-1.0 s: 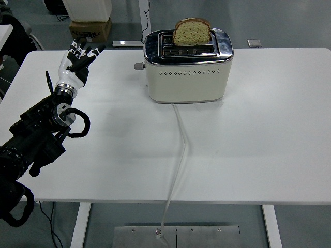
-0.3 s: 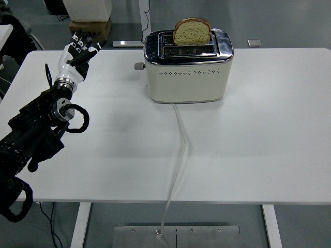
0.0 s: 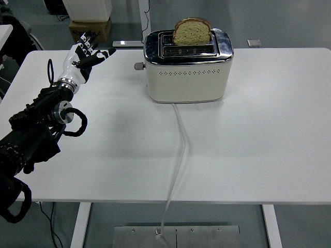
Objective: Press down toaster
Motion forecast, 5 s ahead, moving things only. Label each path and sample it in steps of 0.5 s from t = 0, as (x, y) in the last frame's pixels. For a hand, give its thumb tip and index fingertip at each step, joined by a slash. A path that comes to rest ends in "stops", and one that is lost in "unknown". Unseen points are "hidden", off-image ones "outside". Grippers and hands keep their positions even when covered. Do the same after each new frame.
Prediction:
left robot hand: (115, 50)/(89, 31) (116, 57)/(89, 33) (125, 78)/(108, 43) (115, 90)/(108, 48) (115, 98)/(115, 55) (116, 98)/(120, 55) (118, 101)/(125, 59) (120, 100)/(127, 58) (126, 102)/(133, 60) (127, 106)/(135, 65) (126, 106)/(134, 65)

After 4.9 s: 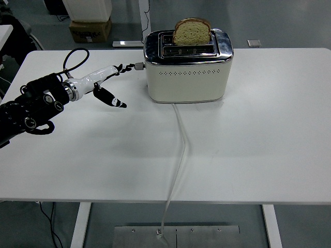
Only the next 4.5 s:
grey toaster lever: (139, 66) (139, 66) (140, 67) (143, 70) (145, 76) (146, 82) (144, 69) stops
slice of bread: (192, 35) (192, 35) (192, 36) (195, 39) (196, 44) (195, 49) (192, 36) stops
left robot hand: (126, 106)/(134, 65) (126, 105)/(134, 64) (130, 104)/(136, 63) (136, 108)/(144, 67) (138, 114)/(146, 73) (136, 123)/(144, 82) (132, 123)/(140, 85) (126, 92)/(125, 52) (112, 64)/(95, 30) (102, 37)/(75, 11)

